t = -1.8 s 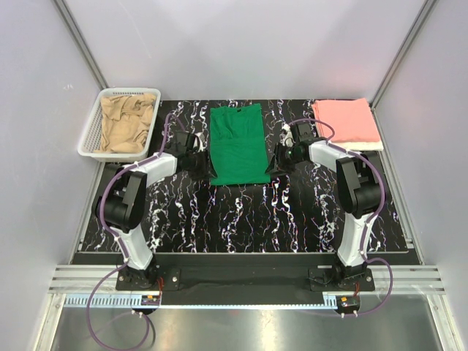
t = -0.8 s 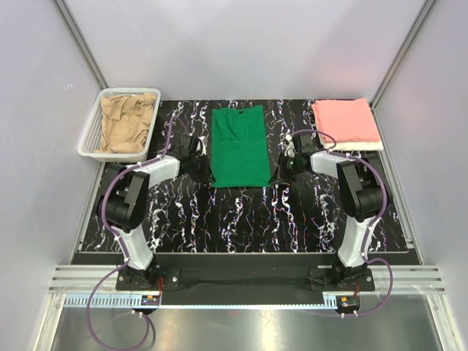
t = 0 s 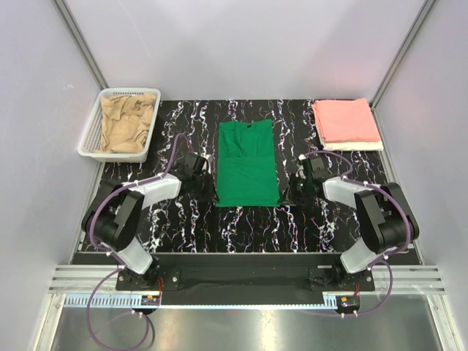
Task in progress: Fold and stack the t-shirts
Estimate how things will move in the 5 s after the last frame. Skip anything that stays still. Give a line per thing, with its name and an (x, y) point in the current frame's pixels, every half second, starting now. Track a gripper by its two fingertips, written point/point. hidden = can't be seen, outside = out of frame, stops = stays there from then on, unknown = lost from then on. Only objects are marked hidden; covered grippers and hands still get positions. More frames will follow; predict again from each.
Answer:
green t-shirt: (247, 165) (249, 173) (251, 179) (251, 179) (251, 179) (251, 179) (251, 179) (251, 179) (251, 176) (251, 174) (251, 169)
robot's left gripper: (218, 200)/(218, 200) (219, 213)/(220, 213) (212, 215)/(221, 214) (211, 220)/(222, 218) (215, 218)/(225, 214) (214, 220)/(224, 216) (216, 221)/(227, 218) (220, 219)/(220, 219) (224, 220)/(224, 220) (229, 204)/(229, 204) (224, 162)/(224, 162)
robot's right gripper: (279, 203)/(279, 203) (282, 216)/(283, 216) (282, 221)/(289, 226) (281, 223)/(288, 231) (279, 218)/(285, 226) (282, 222)/(283, 224) (282, 222)/(282, 222) (283, 221)/(283, 221) (288, 223)/(288, 223) (291, 210)/(291, 210) (283, 172)/(283, 172)

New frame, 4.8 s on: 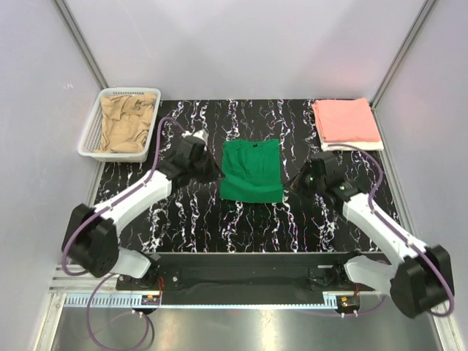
green t-shirt: (252, 172) (251, 163) (251, 154) (250, 148) (252, 151) (257, 174) (259, 182) (258, 177) (257, 164) (260, 157) (262, 156)
robot's left gripper: (223, 175)/(223, 175) (227, 142)/(227, 142) (228, 130)/(228, 130) (229, 120)/(229, 120) (219, 149)/(219, 149) (223, 200)/(223, 200) (227, 193)/(227, 193) (227, 153)/(227, 153) (233, 133)/(233, 133) (244, 123)/(246, 122) (225, 127)/(231, 126)
robot's right gripper: (285, 186)/(285, 186) (285, 153)/(285, 153) (282, 140)/(282, 140) (282, 134)/(282, 134) (286, 158)/(286, 158) (293, 202)/(293, 202) (299, 205)/(299, 205) (297, 165)/(297, 165) (292, 151)/(292, 151) (297, 149)/(297, 149) (298, 145)/(305, 149)

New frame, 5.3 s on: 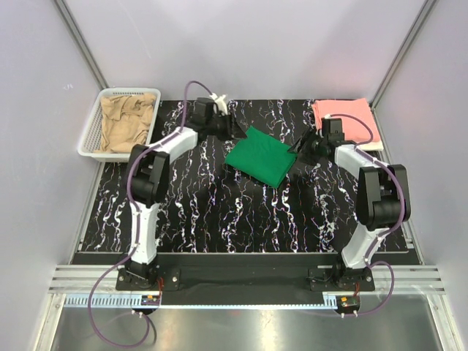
green t-shirt: (262, 156) (260, 158) (259, 161) (262, 165) (265, 167) (266, 169) (268, 167) (271, 165) stops
robot's left gripper: (242, 136)/(246, 136) (254, 165)/(258, 165) (247, 151)/(253, 150) (250, 147)/(255, 146) (245, 149)/(251, 148) (241, 138)/(248, 137) (245, 147)/(252, 147) (243, 144)/(250, 142) (234, 151)/(241, 151) (237, 171)/(244, 171) (240, 172)/(243, 171)
robot's right gripper: (288, 152)/(298, 159) (275, 160)/(277, 161) (271, 181)/(273, 182) (277, 186)/(279, 187) (283, 185)/(288, 188) (288, 154)/(300, 159) (295, 156)/(300, 158) (302, 154)/(304, 155) (299, 150)/(308, 156) (297, 146)/(307, 151) (297, 147)/(305, 151)

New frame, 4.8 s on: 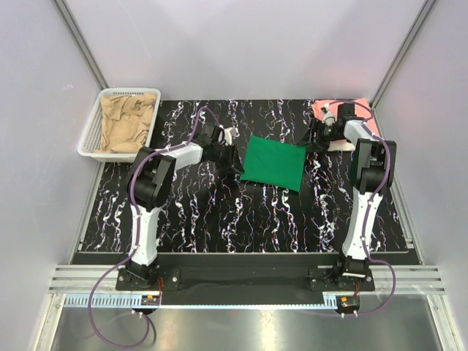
green t-shirt: (273, 163) (273, 163) (283, 158) (300, 148) (321, 136) (338, 126) (343, 123) (347, 120) stops
robot's left gripper: (239, 172)/(244, 171) (240, 172)/(243, 171) (237, 174)/(241, 174) (224, 154)/(229, 155) (224, 165)/(229, 166) stops
robot's right gripper: (297, 146)/(306, 150) (301, 150)/(304, 152) (306, 148)/(307, 148) (328, 121)/(329, 121) (343, 111)/(343, 111) (355, 90)/(356, 89) (359, 89)/(360, 89) (365, 88)/(366, 88) (367, 93)/(368, 93) (365, 100)/(365, 100) (366, 95)/(367, 95)

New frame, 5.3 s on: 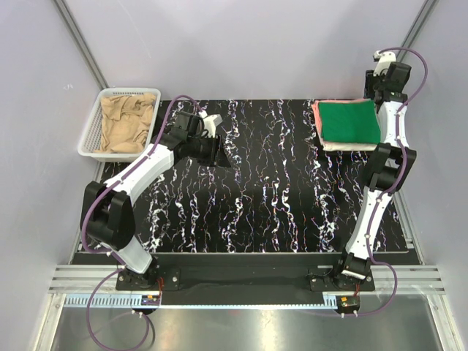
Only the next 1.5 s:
robot's left gripper: (224, 164)/(230, 165) (223, 162)/(230, 163) (211, 137)/(219, 141) (196, 160)/(213, 170)
robot's right gripper: (366, 89)/(377, 87) (354, 90)/(377, 95) (305, 118)/(323, 127) (303, 160)/(320, 166)

